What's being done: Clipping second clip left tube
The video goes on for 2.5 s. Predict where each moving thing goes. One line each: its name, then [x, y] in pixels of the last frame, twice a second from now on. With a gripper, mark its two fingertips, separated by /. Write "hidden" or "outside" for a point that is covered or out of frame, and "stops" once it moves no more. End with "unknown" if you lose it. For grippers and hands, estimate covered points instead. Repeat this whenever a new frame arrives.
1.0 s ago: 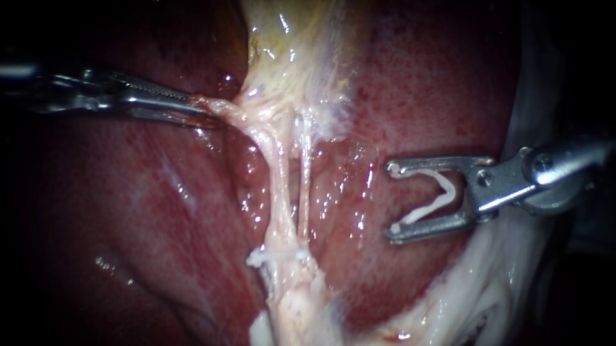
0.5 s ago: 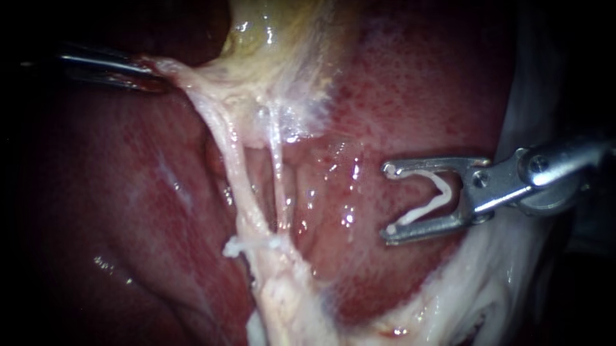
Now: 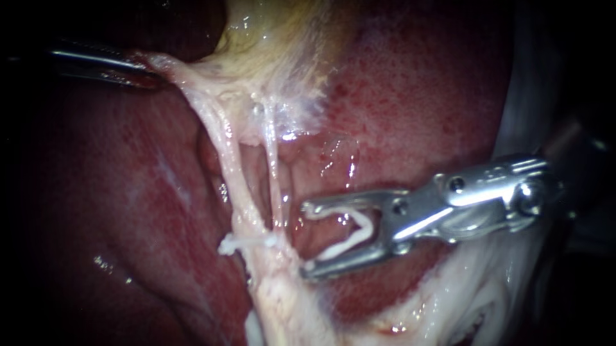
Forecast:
white surgical clip: [343, 233] [316, 229] [290, 225] [257, 233] [244, 248] [240, 247]
closed white surgical clip: [249, 243] [249, 243] [248, 242] [250, 244] [245, 255] [243, 264]
right gripper: [305, 208]/[303, 270] [283, 208]/[277, 264] [261, 208]/[250, 259] [232, 216]/[220, 262] [213, 230]/[204, 279] [204, 243]/[201, 266]

